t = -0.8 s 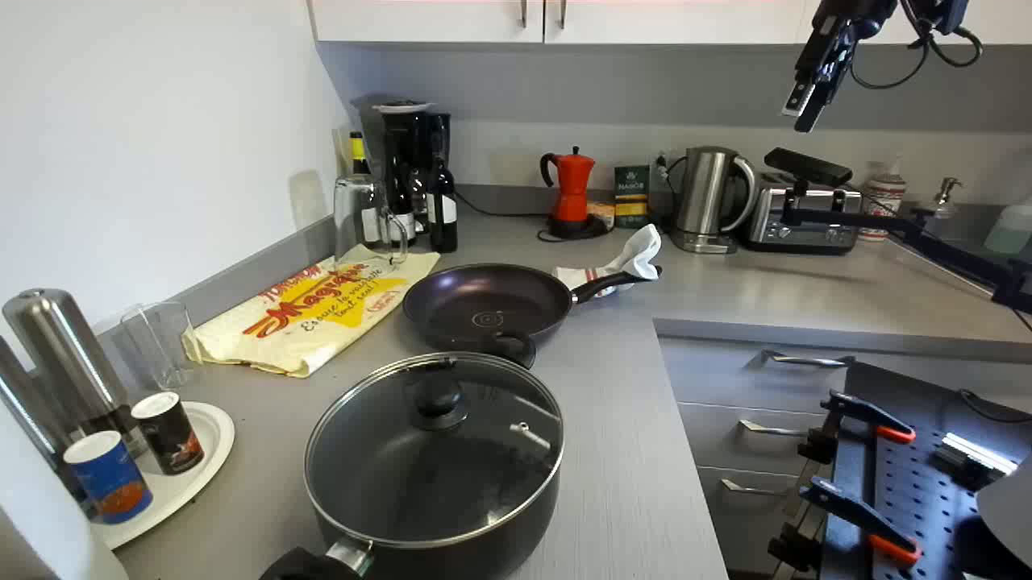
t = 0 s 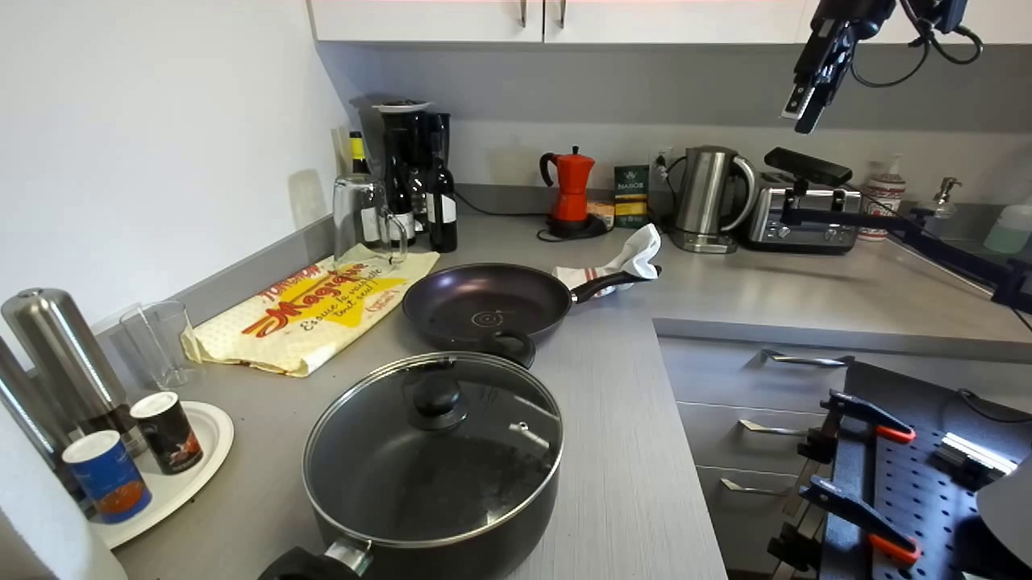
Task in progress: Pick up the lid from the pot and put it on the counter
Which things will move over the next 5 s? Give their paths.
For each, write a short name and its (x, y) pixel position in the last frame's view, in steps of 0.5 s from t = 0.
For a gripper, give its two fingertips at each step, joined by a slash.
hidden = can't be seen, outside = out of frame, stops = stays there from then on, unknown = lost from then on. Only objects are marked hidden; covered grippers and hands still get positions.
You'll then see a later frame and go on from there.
glass lid with black knob: (434, 448) (434, 448) (434, 448) (434, 448) (434, 448) (434, 448) (434, 448) (434, 448) (434, 446) (432, 438) (427, 419)
gripper: (803, 133)/(790, 121) (728, 165)/(714, 167) (665, 185)/(652, 195) (613, 206)/(603, 225) (565, 243)/(560, 274) (518, 279)/(517, 319) (482, 317)/(483, 366) (454, 350)/(455, 404) (442, 373)/(441, 420) (437, 383)/(436, 412) (435, 368)/(434, 396)

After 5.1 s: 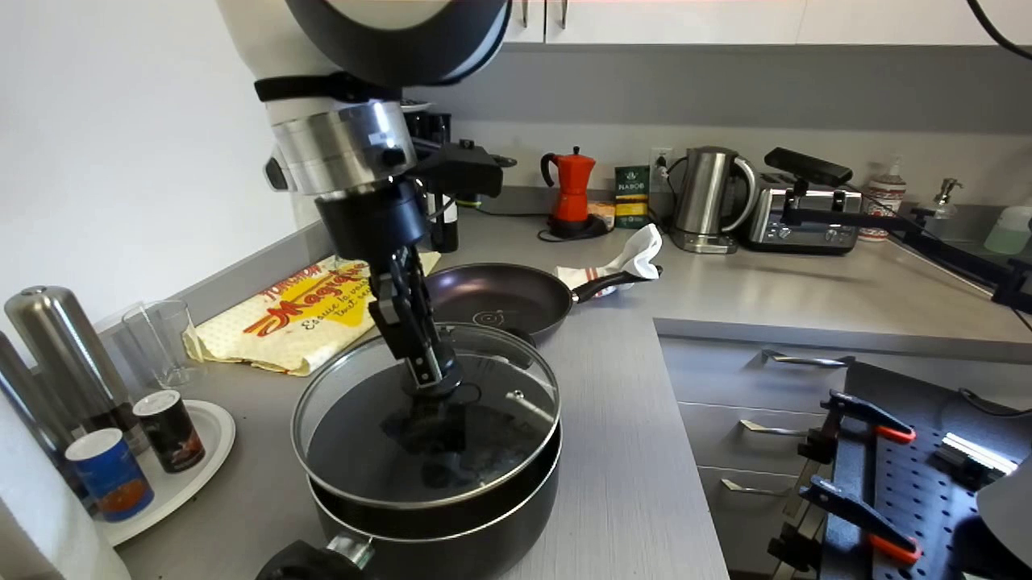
glass lid with black knob: (426, 414) (457, 343) (511, 298) (568, 284) (606, 296) (624, 333) (620, 363) (614, 386) (606, 395) stops
gripper: (431, 354)/(430, 381) (451, 289)/(446, 311) (515, 256)/(510, 272) (573, 243)/(565, 256) (614, 262)/(605, 273) (630, 299)/(622, 312) (623, 329)/(615, 344) (621, 352)/(612, 368) (611, 361)/(602, 377) (605, 362)/(596, 377) (606, 352)/(590, 378)

